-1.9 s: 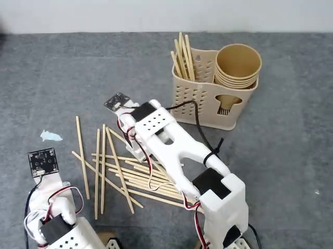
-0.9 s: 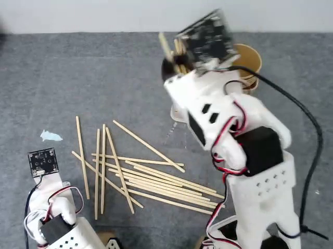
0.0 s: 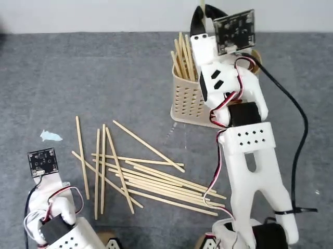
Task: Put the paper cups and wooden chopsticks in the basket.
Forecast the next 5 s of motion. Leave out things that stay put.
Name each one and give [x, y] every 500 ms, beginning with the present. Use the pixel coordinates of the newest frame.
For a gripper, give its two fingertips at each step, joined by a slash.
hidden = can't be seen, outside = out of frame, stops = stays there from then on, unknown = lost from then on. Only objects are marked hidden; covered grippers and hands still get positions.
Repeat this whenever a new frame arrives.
wooden chopstick: [203, 44] [190, 74] stops
wooden chopstick: [149, 146] [149, 146] [149, 146] [149, 146] [149, 146] [145, 151] [148, 148] [163, 147] [188, 83] [206, 34] [201, 48]
right gripper: [199, 6]/[206, 5] [201, 11]/[224, 8] [159, 108]/[176, 100] [138, 139]/[150, 130] [134, 148]/[143, 139] [135, 145]/[137, 142] [135, 139]/[138, 136] [150, 139]/[153, 135] [174, 66]/[181, 62] [201, 2]/[208, 1] [189, 39]/[199, 36]

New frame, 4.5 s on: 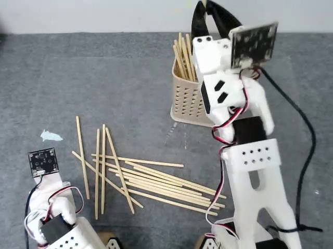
wooden chopstick: [206, 34] [201, 48] [196, 62] [191, 73] stops
wooden chopstick: [171, 176] [171, 176] [171, 176] [171, 176] [171, 176] [171, 176] [170, 178] [172, 177] [174, 179] [173, 170] [179, 128]
wooden chopstick: [180, 183] [180, 183] [180, 183] [180, 183] [180, 183] [180, 183] [179, 184] [178, 185] [179, 185] [178, 173] [183, 133]
wooden chopstick: [137, 173] [137, 173] [137, 173] [137, 173] [137, 173] [137, 173] [138, 171] [140, 171] [146, 171] [149, 172] [149, 172]
right gripper: [201, 2]/[208, 1] [189, 39]/[199, 36] [176, 77]/[191, 71] [157, 125]/[174, 115] [149, 176]/[158, 166] [150, 179]/[157, 168] [152, 176]/[157, 169] [154, 174]/[157, 169] [156, 175]/[159, 169] [157, 163]/[159, 159] [162, 114]/[167, 110]

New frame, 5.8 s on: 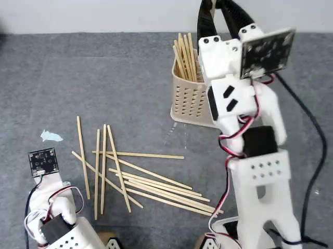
wooden chopstick: [212, 31] [200, 55] [187, 79] [185, 84] stops
wooden chopstick: [212, 36] [201, 54] [190, 72] [188, 76] stops
right gripper: [209, 0]/[216, 0] [198, 25]/[211, 22] [186, 50]/[205, 43] [163, 132]/[178, 122] [147, 177]/[155, 166] [143, 183]/[150, 171] [143, 182]/[150, 171] [144, 182]/[150, 171] [145, 180]/[150, 170] [146, 177]/[150, 170] [148, 175]/[151, 170]

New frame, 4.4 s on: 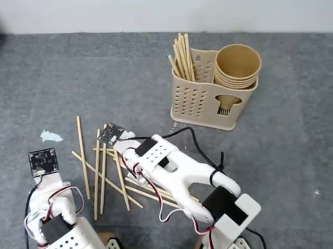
wooden chopstick: [148, 171] [151, 171] [155, 172] [159, 177] [158, 163] [164, 136] [179, 94] [195, 51] [194, 55] [189, 71] [188, 75]
wooden chopstick: [156, 179] [157, 178] [159, 177] [162, 181] [161, 165] [166, 139] [181, 96] [196, 53] [194, 58] [188, 74] [186, 77]
wooden chopstick: [163, 184] [164, 184] [165, 184] [168, 186] stops
wooden chopstick: [170, 203] [169, 204] [169, 204] [167, 207] [164, 210] stops
wooden chopstick: [119, 167] [119, 166] [119, 164] [116, 164] [103, 175] [94, 181] stops
wooden chopstick: [83, 158] [83, 158] [83, 158] [83, 158] [87, 157] stops
right gripper: [146, 177]/[150, 170] [148, 176]/[151, 170] [150, 174]/[152, 169] [154, 176]/[157, 172] [155, 163]/[158, 159] [161, 134]/[165, 130] [175, 81]/[181, 79] [189, 28]/[197, 27] [190, 42]/[203, 40] [188, 73]/[207, 68] [169, 140]/[185, 131]

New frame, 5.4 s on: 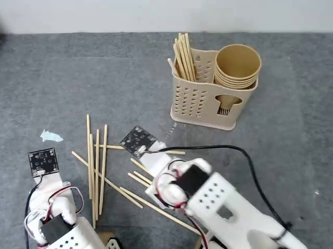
wooden chopstick: [170, 187] [170, 187] [170, 189] [169, 192] [167, 189] [164, 175] [167, 139] [185, 76] [195, 56] [192, 72] [192, 89]
right gripper: [159, 191]/[170, 179] [152, 197]/[161, 185] [155, 194]/[161, 185] [157, 190]/[162, 184] [159, 186]/[162, 182] [159, 173]/[163, 169] [159, 133]/[164, 130] [177, 63]/[184, 60] [189, 42]/[196, 40] [189, 56]/[203, 50] [173, 97]/[191, 89]

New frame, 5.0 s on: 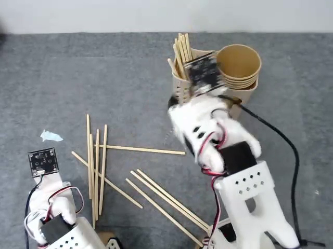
wooden chopstick: [175, 200] [175, 200] [175, 200] [174, 198] [174, 196] [174, 184] [183, 130] [192, 76] [200, 45] [198, 57] [189, 74]
wooden chopstick: [169, 201] [169, 201] [169, 201] [169, 199] [169, 197] [168, 190] [168, 162] [167, 135] [166, 119] stops
right gripper: [173, 97]/[191, 89] [161, 177]/[173, 167] [157, 197]/[166, 187] [158, 194]/[164, 186] [158, 190]/[163, 185] [161, 175]/[164, 171] [172, 112]/[177, 108] [184, 48]/[190, 46] [196, 17]/[202, 16] [198, 33]/[210, 31] [165, 77]/[184, 70]

